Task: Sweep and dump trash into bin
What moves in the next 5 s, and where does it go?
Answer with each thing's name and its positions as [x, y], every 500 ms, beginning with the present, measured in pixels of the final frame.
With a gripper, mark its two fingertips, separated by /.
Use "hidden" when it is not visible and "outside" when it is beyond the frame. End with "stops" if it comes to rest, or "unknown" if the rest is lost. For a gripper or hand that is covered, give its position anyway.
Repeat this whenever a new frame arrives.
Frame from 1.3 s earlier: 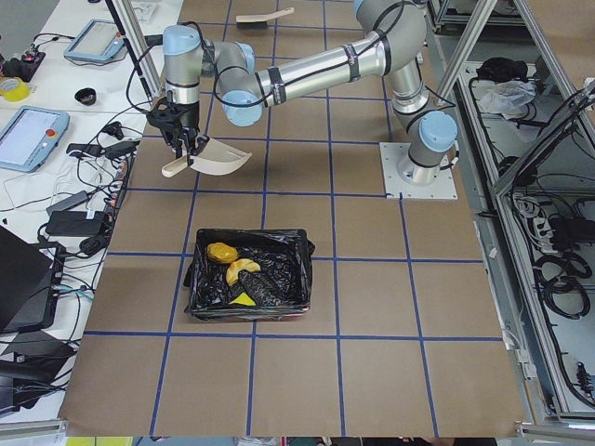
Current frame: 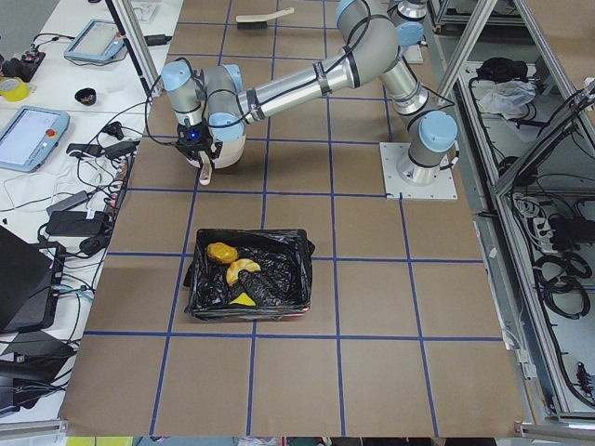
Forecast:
beige dustpan: [216, 155] [223, 154] [230, 152] stops
robot's left gripper: [213, 168]/[204, 169] [219, 161]/[211, 161] [226, 163]/[218, 163] [229, 164]/[220, 165] [233, 161]/[212, 162] [228, 156]/[202, 154] [217, 152]/[191, 144] [208, 138]/[188, 123] [220, 114]/[208, 98] [236, 94]/[233, 78] [258, 77]/[259, 59]

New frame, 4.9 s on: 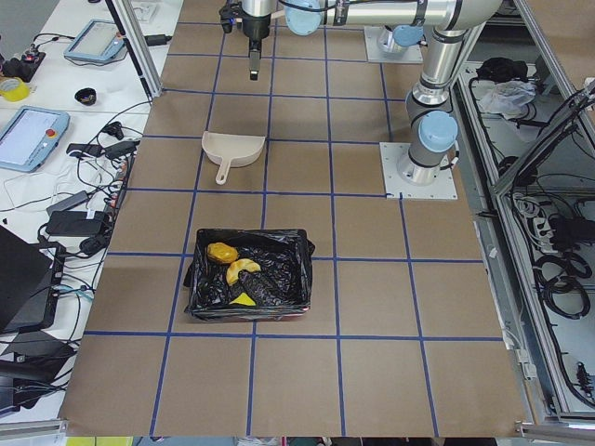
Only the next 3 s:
robot's left gripper: [254, 80]/[254, 63] [271, 70]/[273, 52] [279, 69]/[283, 51] [280, 70]/[283, 52] [280, 70]/[283, 52] [275, 70]/[278, 52] [272, 72]/[276, 54]

